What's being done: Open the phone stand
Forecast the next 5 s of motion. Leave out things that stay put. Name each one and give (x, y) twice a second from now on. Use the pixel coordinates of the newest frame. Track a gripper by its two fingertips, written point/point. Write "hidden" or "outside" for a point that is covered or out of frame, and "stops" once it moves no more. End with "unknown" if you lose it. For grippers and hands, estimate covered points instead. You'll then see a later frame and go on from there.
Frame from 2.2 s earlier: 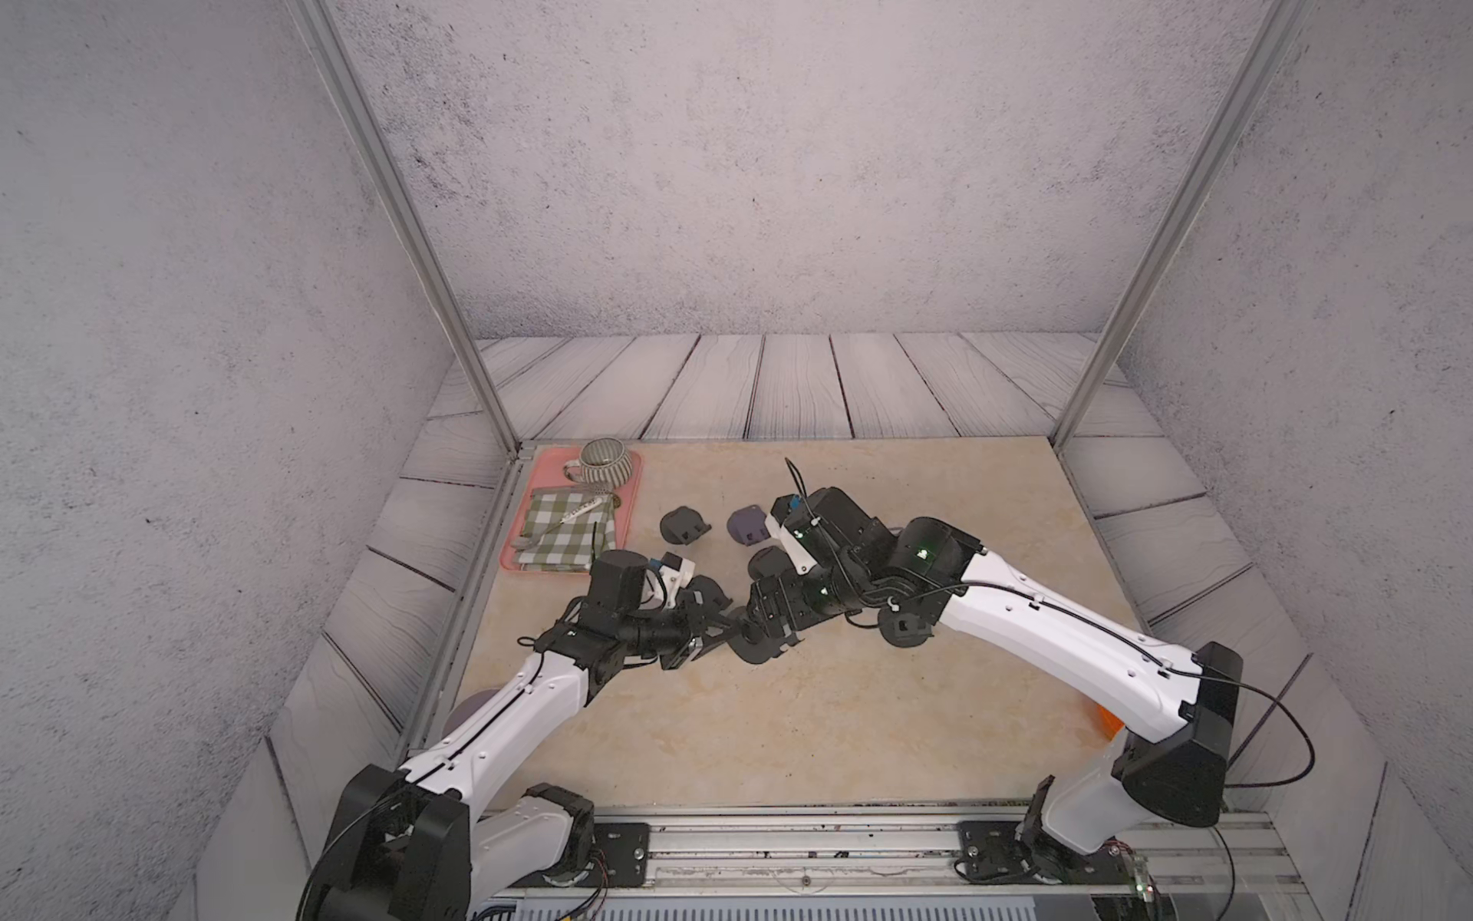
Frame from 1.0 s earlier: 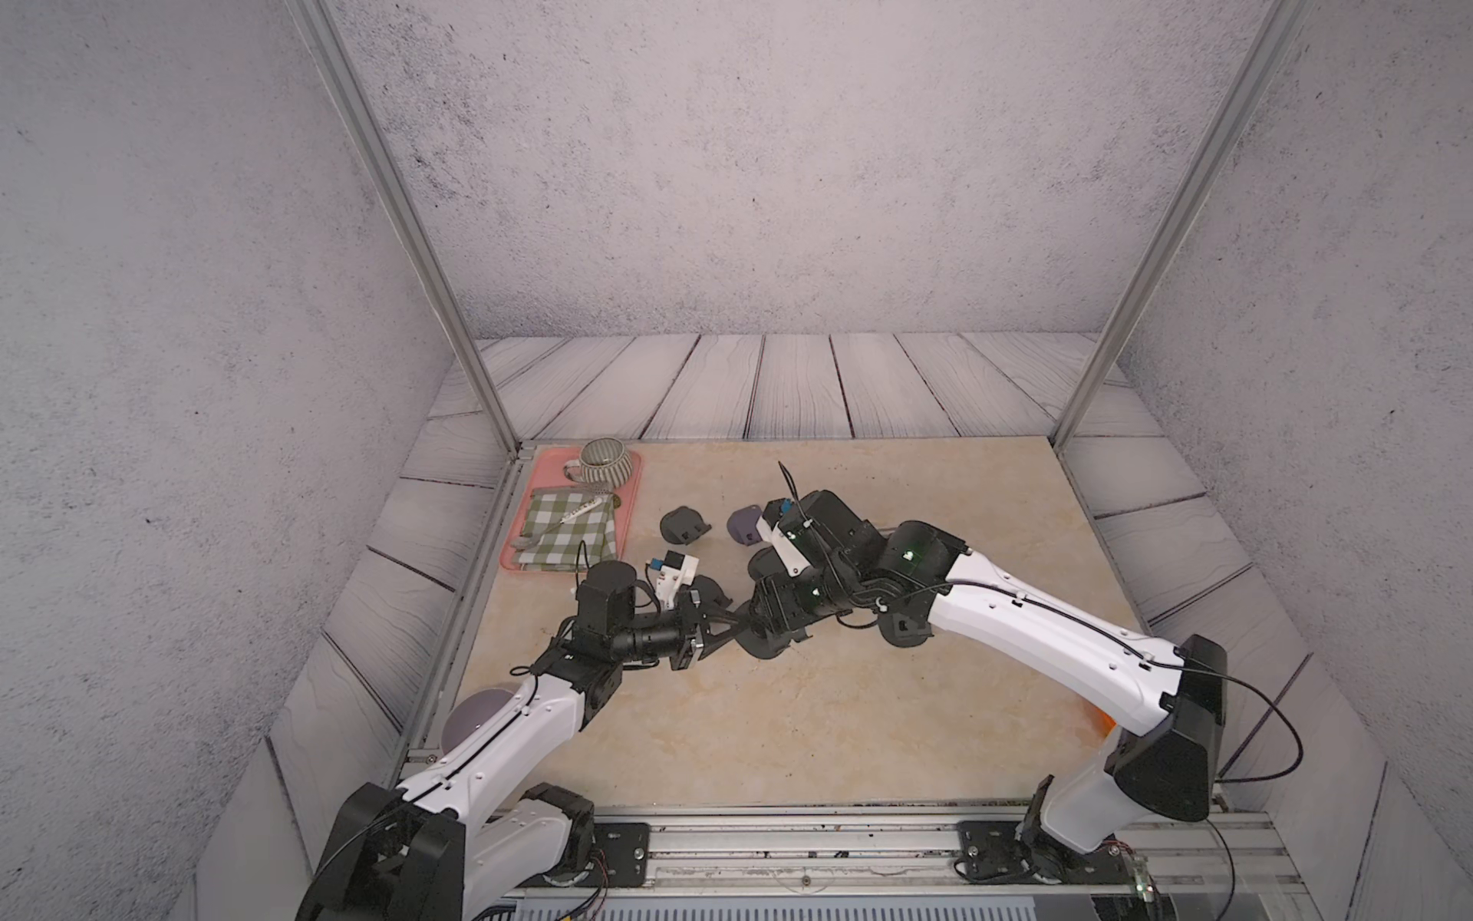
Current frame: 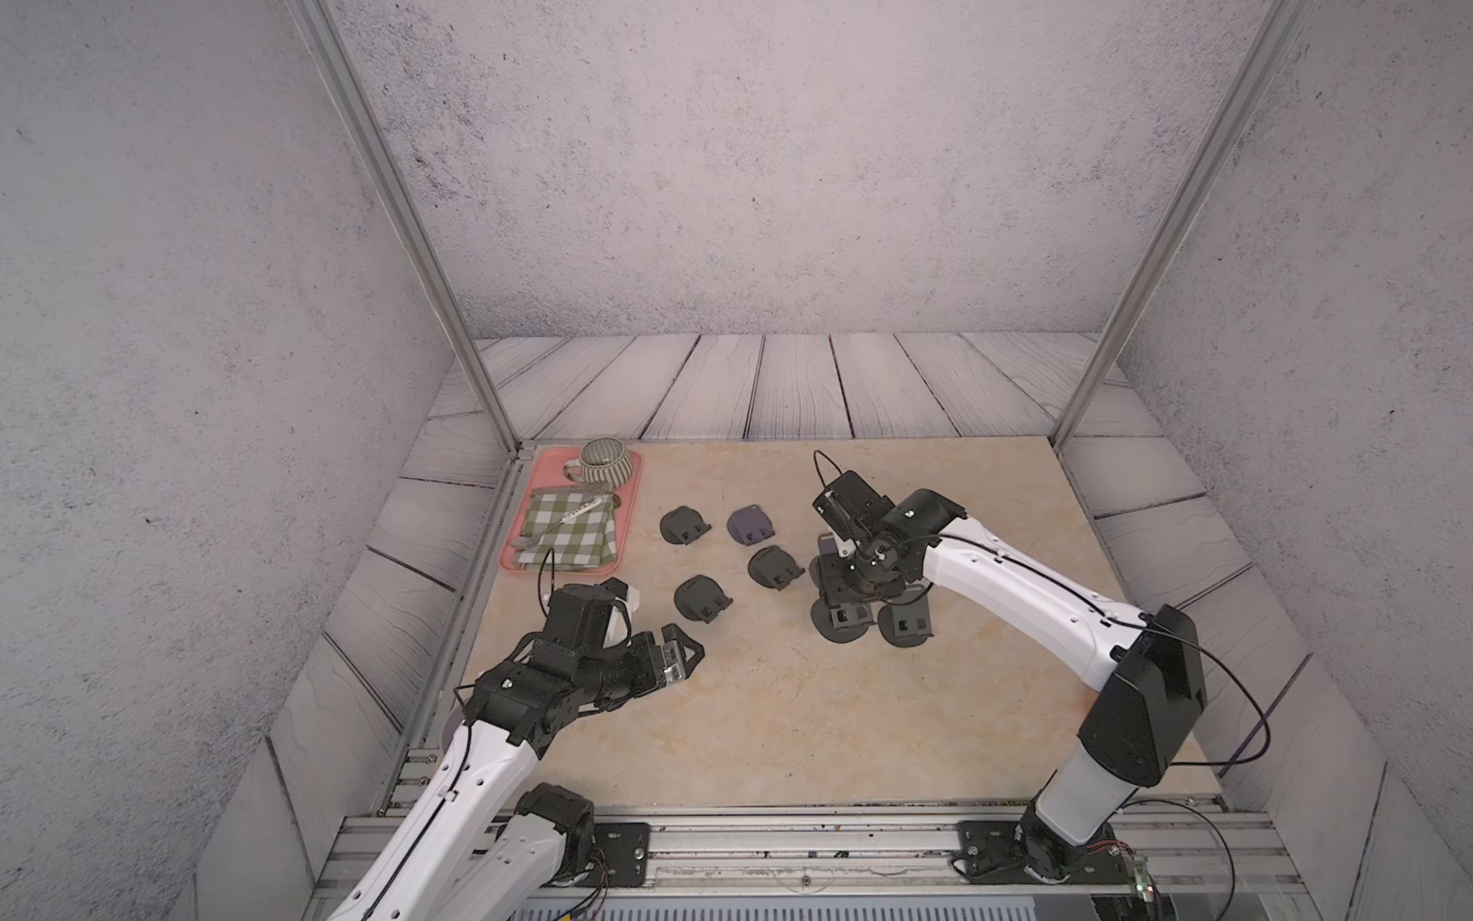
robot's left gripper: (652, 674)/(702, 652) (648, 676)/(699, 656) (648, 677)/(699, 657) (650, 678)/(700, 658) (648, 680)/(699, 661) (632, 688)/(686, 668) (601, 720)/(658, 699) (567, 747)/(629, 723) (546, 776)/(610, 746) (538, 791)/(601, 758) (545, 776)/(610, 743)
robot's right gripper: (826, 595)/(863, 589) (833, 601)/(868, 596) (830, 613)/(864, 609) (825, 616)/(866, 611) (821, 609)/(878, 603) (791, 590)/(848, 572) (732, 595)/(783, 569) (691, 612)/(736, 583) (695, 630)/(736, 597) (701, 621)/(725, 600) (717, 630)/(741, 609)

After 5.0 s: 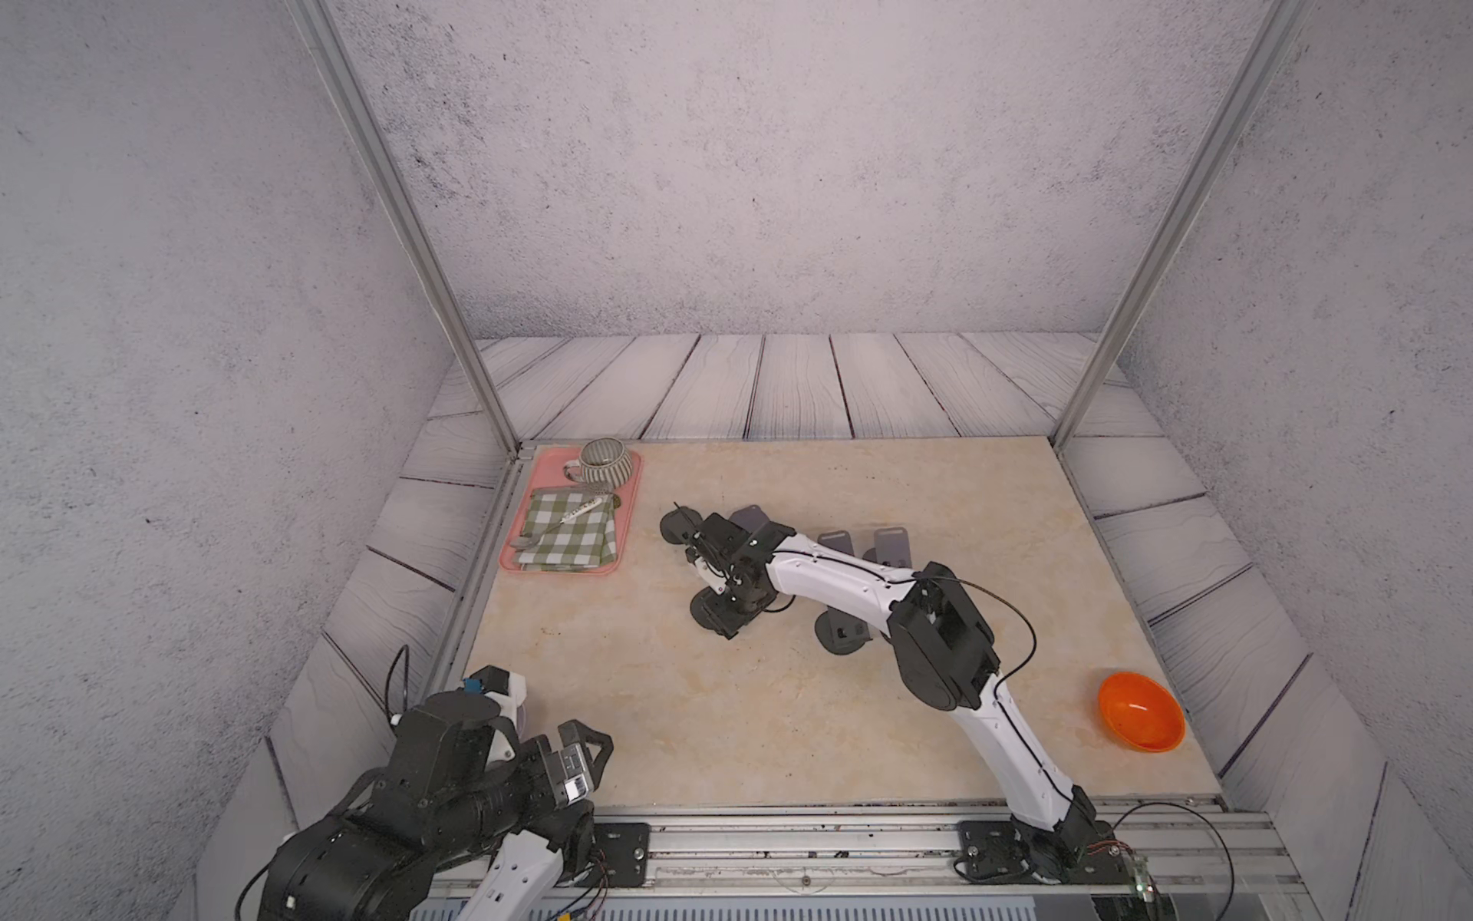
dark gray phone stand: (716, 608) (727, 594) (746, 585) (765, 581) (775, 586) (783, 588) (785, 592) (780, 594) (785, 599) (762, 610) (746, 624)
robot's left gripper: (545, 776)/(610, 743) (610, 696)/(668, 672) (660, 647)/(704, 629) (698, 620)/(730, 603) (718, 613)/(749, 596) (724, 612)/(755, 593) (727, 613)/(756, 594) (744, 602)/(760, 592) (768, 595)/(768, 595) (741, 612)/(742, 612) (727, 626)/(728, 626)
robot's right gripper: (717, 630)/(741, 609) (729, 619)/(757, 600) (745, 611)/(777, 597) (762, 610)/(795, 599) (771, 611)/(805, 601) (776, 614)/(811, 604) (777, 615)/(812, 607) (767, 621)/(801, 611) (775, 624)/(810, 613) (764, 637)/(798, 624) (744, 644)/(796, 621)

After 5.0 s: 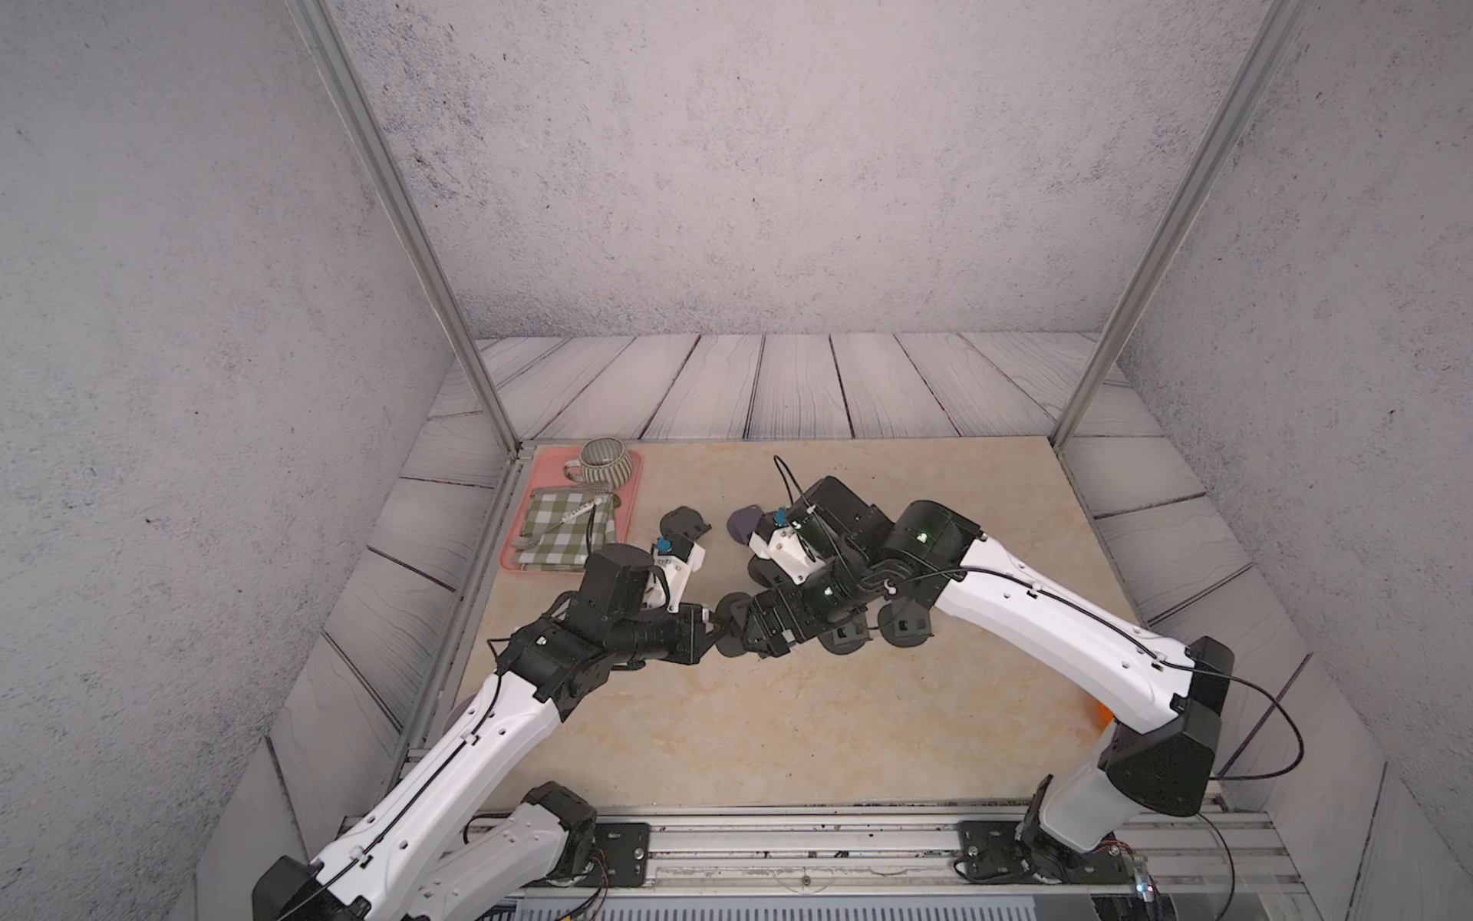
dark gray phone stand: (746, 624) (743, 640) (742, 642) (743, 636) (752, 620) (769, 601) (778, 594) (782, 594) (785, 594) (764, 585) (761, 601)
robot's left gripper: (727, 626)/(728, 626) (724, 639)/(724, 640) (722, 641)/(722, 641) (718, 639)/(719, 639) (726, 622)/(727, 622) (746, 602)/(747, 602) (760, 596)/(761, 596) (762, 597)/(762, 597) (763, 598)/(763, 598) (715, 599)/(741, 588) (610, 649)/(670, 633)
robot's right gripper: (744, 644)/(796, 621) (727, 631)/(779, 608) (715, 632)/(757, 614) (719, 638)/(756, 624) (730, 617)/(764, 604) (754, 587)/(789, 573) (771, 575)/(808, 559) (770, 578)/(807, 558) (771, 582)/(809, 558) (752, 571)/(790, 547) (745, 580)/(782, 560)

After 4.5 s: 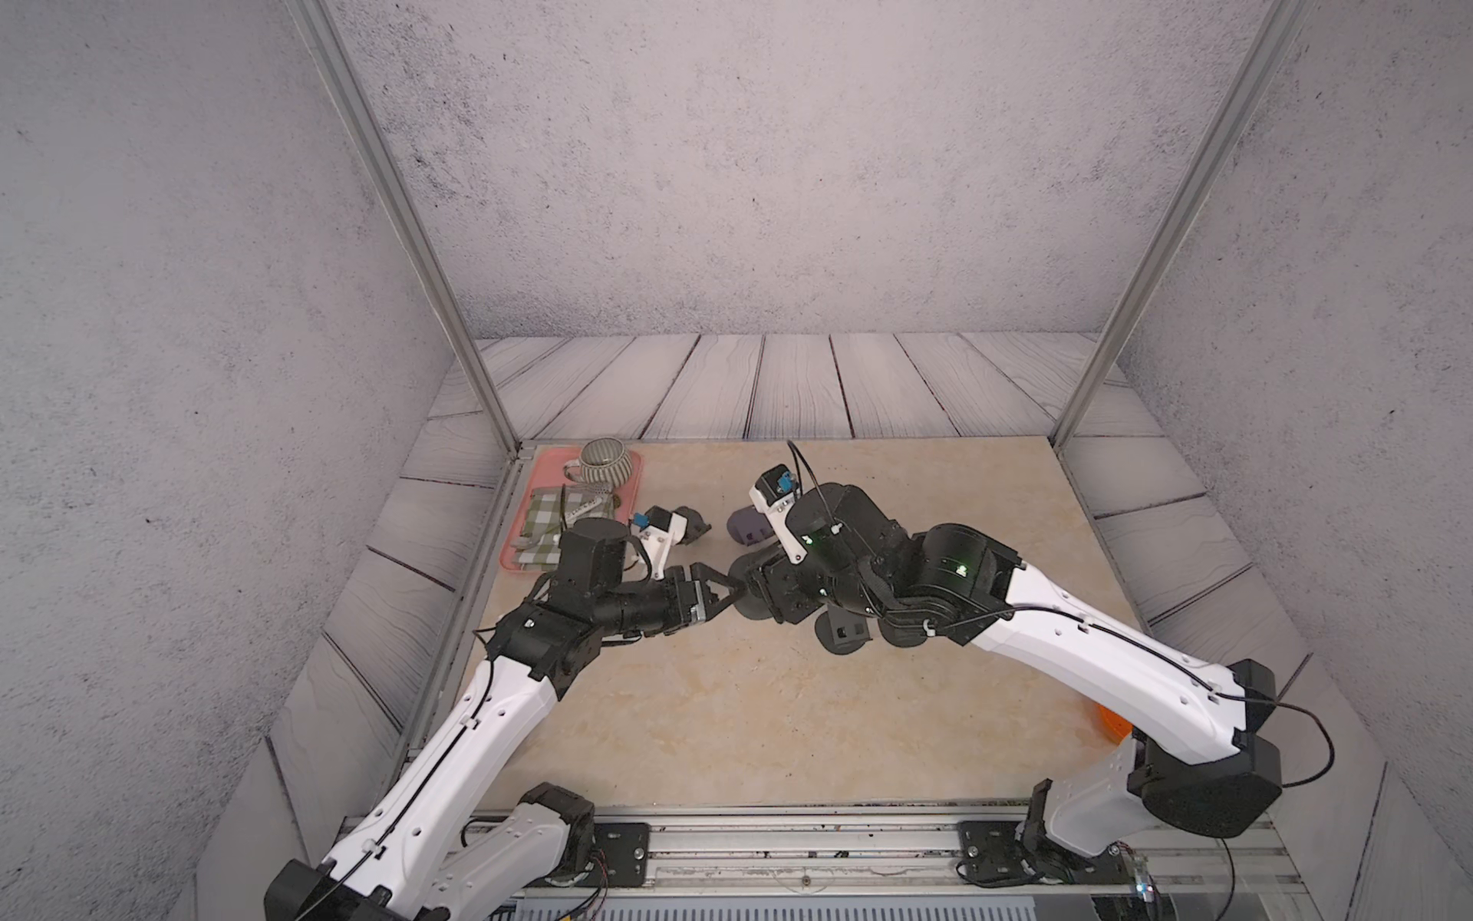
dark gray phone stand: (764, 585) (761, 601) (758, 619) (767, 650) stops
robot's left gripper: (715, 599)/(741, 588) (610, 649)/(670, 633) (573, 672)/(640, 660) (559, 690)/(628, 677) (560, 690)/(629, 678) (562, 687)/(630, 674) (569, 683)/(637, 670) (575, 681)/(642, 668) stops
robot's right gripper: (752, 571)/(790, 547) (745, 580)/(782, 560) (737, 602)/(773, 591) (749, 629)/(784, 622) (738, 637)/(794, 625) (731, 599)/(786, 581) (752, 586)/(802, 564) (757, 587)/(804, 564) (758, 586)/(804, 564) (763, 590)/(795, 574) (769, 592)/(797, 578)

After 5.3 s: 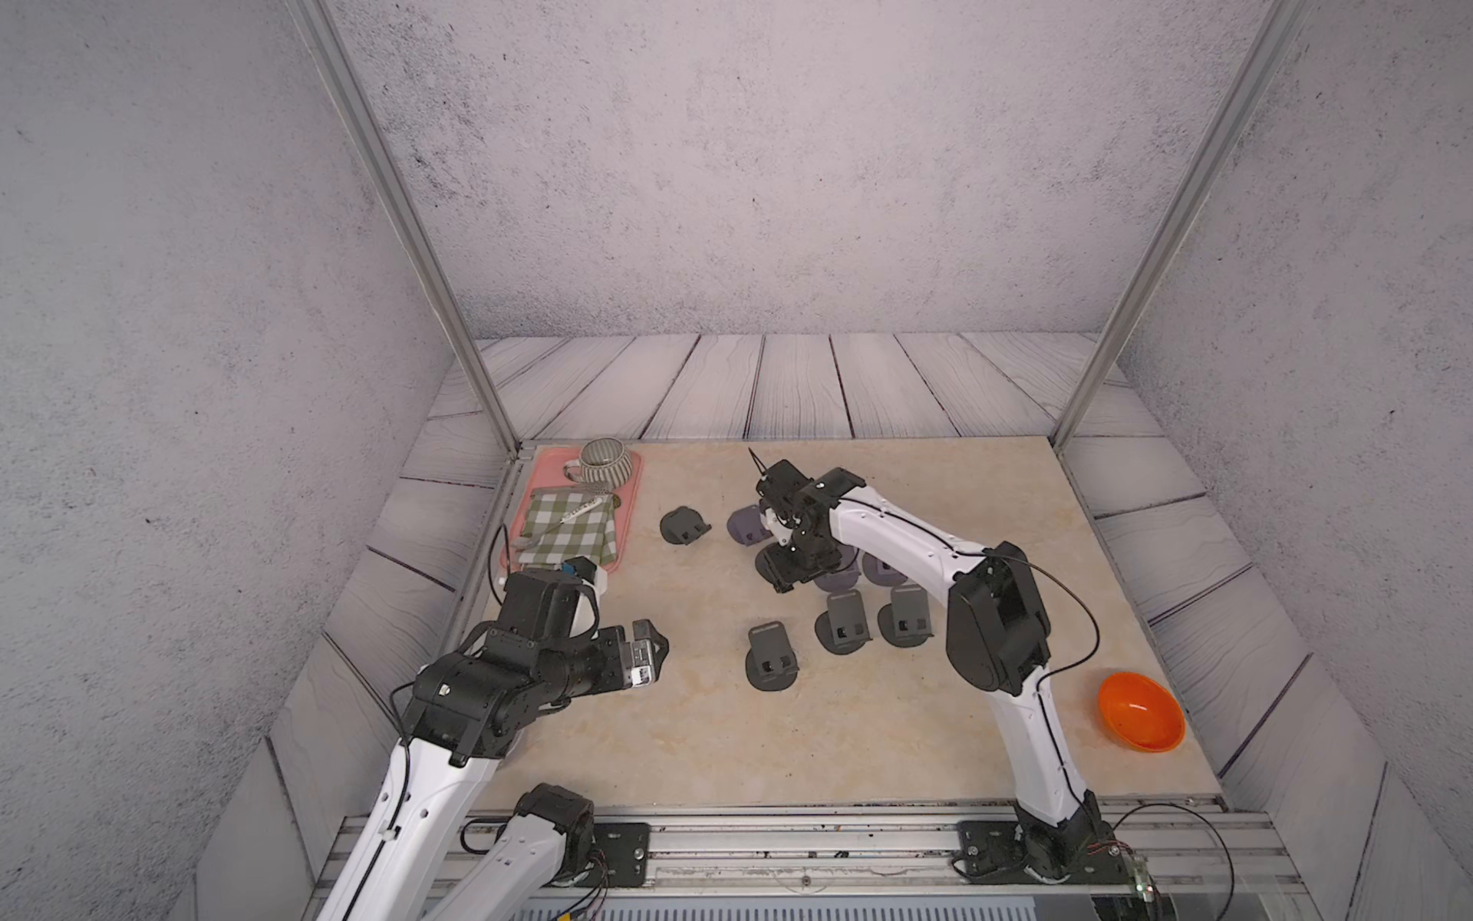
dark gray phone stand: (782, 562) (786, 548) (785, 541) (782, 545) (781, 545) (775, 546) (758, 558) (739, 577) (725, 595) stops
robot's left gripper: (603, 658)/(666, 646) (664, 606)/(712, 587) (717, 565)/(740, 549) (734, 564)/(754, 550) (748, 554)/(759, 545) (758, 546)/(758, 546) (732, 568)/(733, 568) (714, 576)/(714, 576) (706, 596)/(706, 596) stops
robot's right gripper: (779, 587)/(808, 573) (784, 577)/(816, 566) (782, 570)/(815, 560) (772, 577)/(805, 566) (767, 578)/(800, 565) (769, 577)/(802, 564) (759, 594)/(790, 579) (749, 597)/(792, 573) (730, 581)/(777, 558) (707, 592)/(749, 576) (703, 588)/(732, 578)

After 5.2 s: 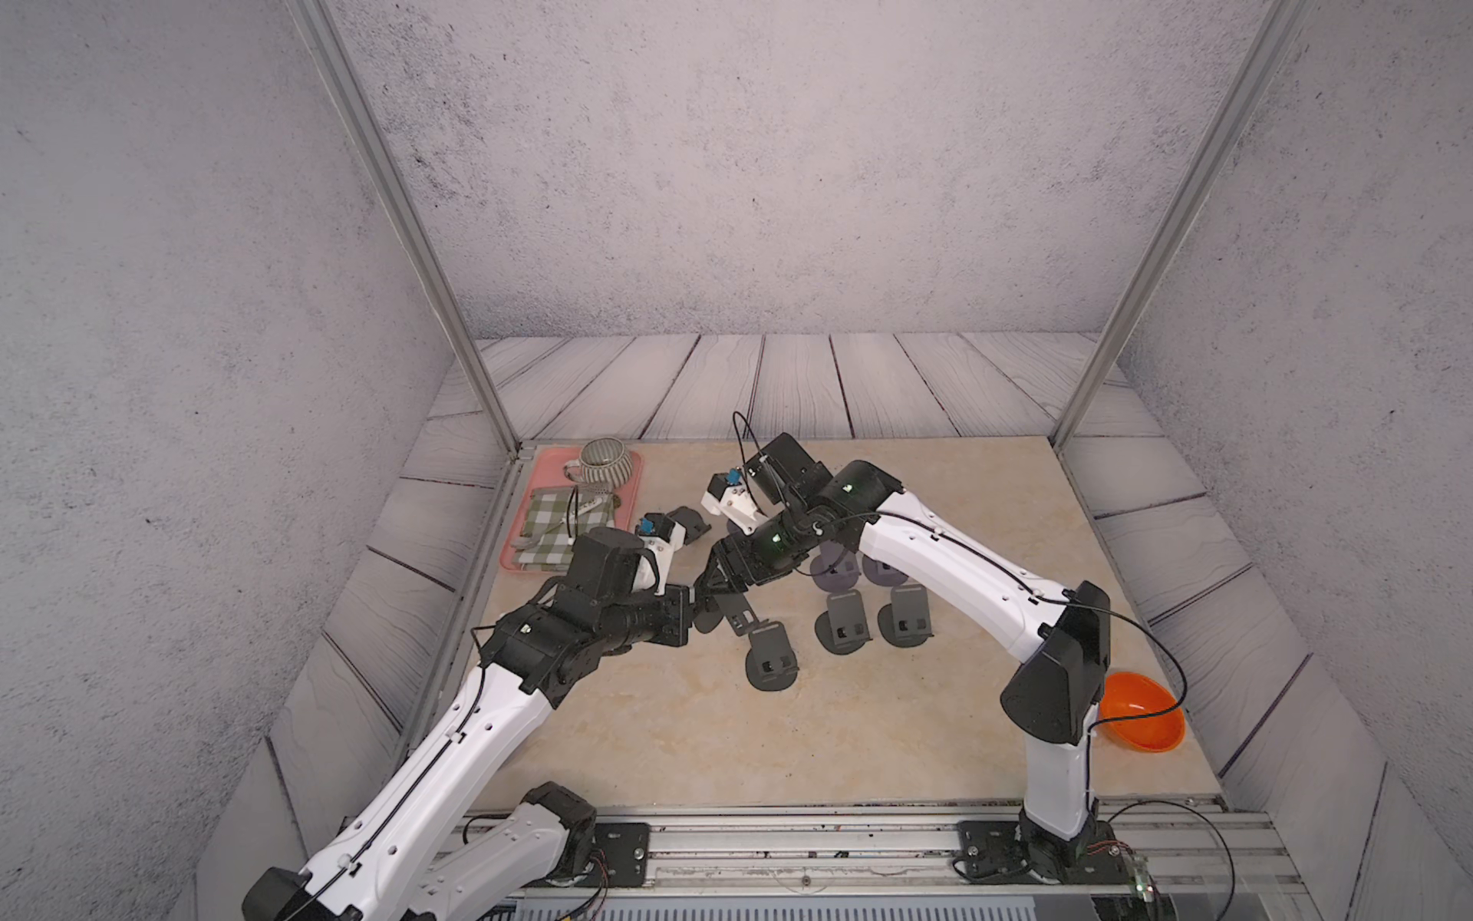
dark gray phone stand: (720, 603) (723, 601) (732, 589) (729, 593) (727, 597) (729, 597) (735, 590) (744, 575) (760, 563) (780, 573) (779, 582)
robot's left gripper: (700, 602)/(701, 602) (701, 599)/(701, 599) (708, 587)/(708, 586) (713, 582)/(714, 582) (688, 603)/(688, 603) (707, 598)/(708, 598) (709, 592)/(709, 592) (666, 622)/(712, 603) (632, 650)/(686, 634) (623, 657)/(679, 642) (621, 658)/(678, 644)
robot's right gripper: (703, 588)/(732, 578) (707, 582)/(735, 572) (729, 563)/(760, 551) (746, 561)/(779, 548) (735, 568)/(786, 549) (715, 579)/(762, 567) (723, 575)/(754, 567) (732, 557)/(767, 548) (749, 546)/(785, 537) (762, 562)/(796, 553) (760, 574)/(795, 565)

